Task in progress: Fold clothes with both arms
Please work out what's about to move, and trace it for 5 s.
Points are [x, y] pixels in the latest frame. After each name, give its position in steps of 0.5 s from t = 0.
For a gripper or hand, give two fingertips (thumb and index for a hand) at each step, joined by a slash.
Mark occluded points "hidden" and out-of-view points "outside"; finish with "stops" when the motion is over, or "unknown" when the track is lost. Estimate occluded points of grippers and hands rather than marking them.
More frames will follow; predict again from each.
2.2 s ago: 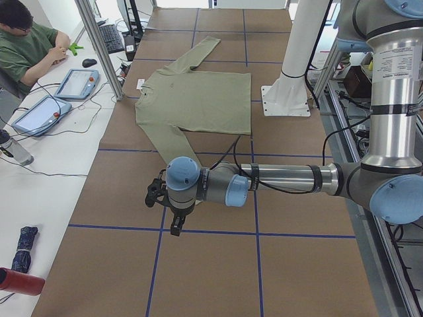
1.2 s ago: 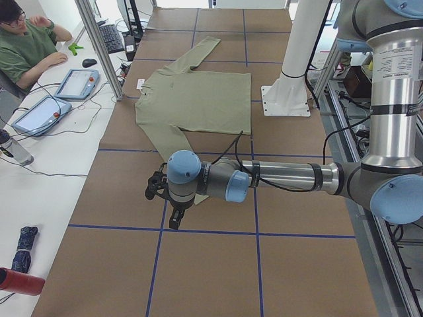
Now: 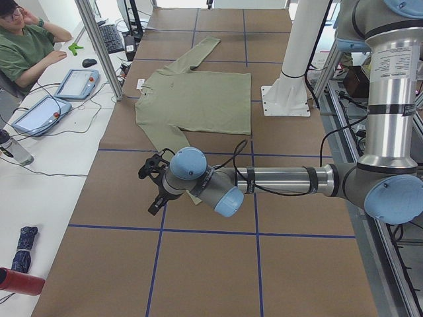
human hand on the left: [63, 52]/[67, 55] [51, 58]/[55, 62] [37, 63]/[40, 68] [18, 66]/[20, 70] [2, 68]/[3, 73] outside outside outside outside outside outside
human hand on the right: [24, 17]/[19, 9] [37, 24]/[32, 18] [47, 31]/[42, 28] [50, 38]/[46, 39] [52, 43]/[49, 49] stops
robot's right gripper: [209, 11]/[207, 7] [207, 32]/[208, 28] [209, 37]/[209, 33] [207, 39]/[207, 35] stops

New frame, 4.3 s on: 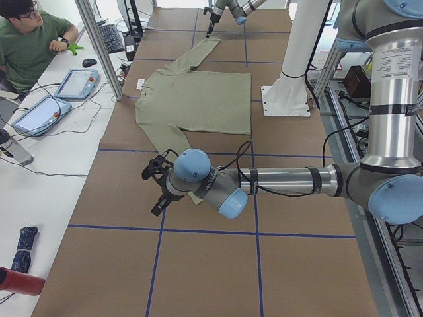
human hand on the left: outside outside outside outside outside outside outside outside [4, 76]/[7, 80] [24, 66]/[27, 71] [44, 56]/[48, 62]
robot's right gripper: [207, 39]/[207, 36] [207, 39]/[207, 36] [206, 40]/[207, 37] [207, 39]/[207, 37] [207, 39]/[208, 37] [207, 39]/[207, 37] [207, 39]/[207, 37] [207, 39]/[207, 38] [204, 37]/[204, 37] [195, 32]/[195, 32] [179, 46]/[179, 46]

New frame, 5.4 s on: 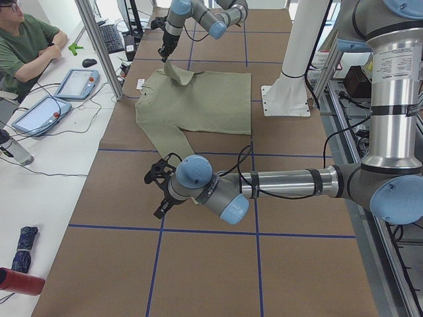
human hand on the left: [58, 50]/[62, 55] [64, 51]/[68, 57] [64, 50]/[68, 56] [64, 49]/[68, 55] [63, 48]/[69, 54] [64, 48]/[69, 53] [64, 48]/[69, 53] [64, 48]/[69, 53] [65, 48]/[70, 53] [66, 49]/[72, 54] [67, 50]/[73, 55]
human hand on the right: [44, 50]/[40, 54] [48, 52]/[44, 57] [51, 51]/[47, 56] [54, 50]/[51, 55] [56, 49]/[54, 54] [57, 49]/[54, 54] [57, 49]/[54, 54] [57, 49]/[54, 54] [58, 49]/[55, 53] [61, 48]/[58, 53] [63, 48]/[60, 53]
robot's left gripper: [160, 211]/[176, 192] [161, 213]/[176, 194] [161, 214]/[176, 194] [159, 212]/[175, 193] [145, 193]/[162, 176] [160, 183]/[176, 165] [177, 178]/[189, 161] [198, 180]/[207, 165] [206, 189]/[215, 175] [207, 190]/[213, 180] [209, 189]/[211, 186]
robot's right gripper: [164, 62]/[164, 62] [172, 88]/[172, 88] [172, 94]/[173, 93] [161, 92]/[168, 87] [158, 81]/[167, 73] [168, 45]/[171, 37] [181, 16]/[179, 11] [191, 7]/[189, 2] stops

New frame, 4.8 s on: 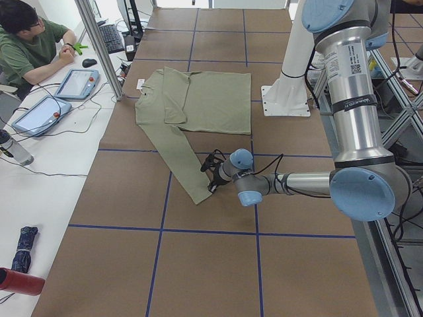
olive long-sleeve shirt: [187, 114] [187, 114] [187, 114] [188, 110] [189, 106] [191, 103] [192, 101] stops
robot's left gripper: [209, 188]/[211, 185] [209, 189]/[211, 187] [204, 177]/[204, 177] [183, 135]/[183, 135] [168, 95]/[168, 95] [164, 71]/[164, 71] [183, 67]/[183, 67] [190, 65]/[190, 65] [189, 72]/[192, 65] [182, 87]/[188, 76] [177, 106]/[186, 94]
robot's right gripper: [193, 7]/[192, 2] [194, 7]/[192, 2] [195, 8]/[193, 2] [199, 10]/[198, 4] [202, 10]/[201, 4] [202, 10]/[201, 4] [202, 10]/[201, 4] [202, 10]/[201, 4] [198, 10]/[197, 4] [190, 24]/[188, 19] [187, 53]/[188, 45]

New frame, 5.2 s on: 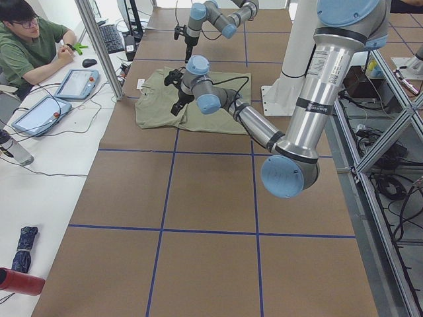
robot's left gripper: [175, 115]/[186, 104] [176, 124]/[188, 113] stops
robot's right gripper: [187, 64]/[188, 55] [184, 84]/[186, 74] [184, 90]/[186, 81] [185, 92]/[186, 83] [186, 93]/[186, 85] [186, 92]/[186, 85] [186, 89]/[186, 89] [185, 85]/[185, 85] [184, 73]/[184, 73] [183, 70]/[183, 70] [181, 76]/[181, 70]

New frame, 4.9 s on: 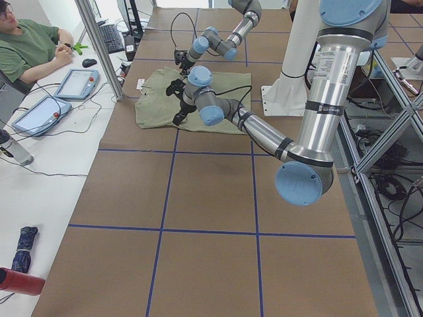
robot's left gripper: [177, 124]/[189, 113] [177, 121]/[189, 109] [184, 117]/[191, 102] [211, 113]/[212, 97] [237, 119]/[233, 107] [243, 132]/[239, 121] [248, 133]/[244, 122] [249, 135]/[245, 124] [249, 135]/[246, 125] [249, 134]/[246, 127] [248, 131]/[247, 130]
robot's right gripper: [182, 75]/[181, 70] [184, 76]/[184, 66] [199, 62]/[201, 55] [216, 60]/[220, 57] [226, 61]/[231, 59] [232, 63]/[237, 61] [234, 63]/[239, 61] stops

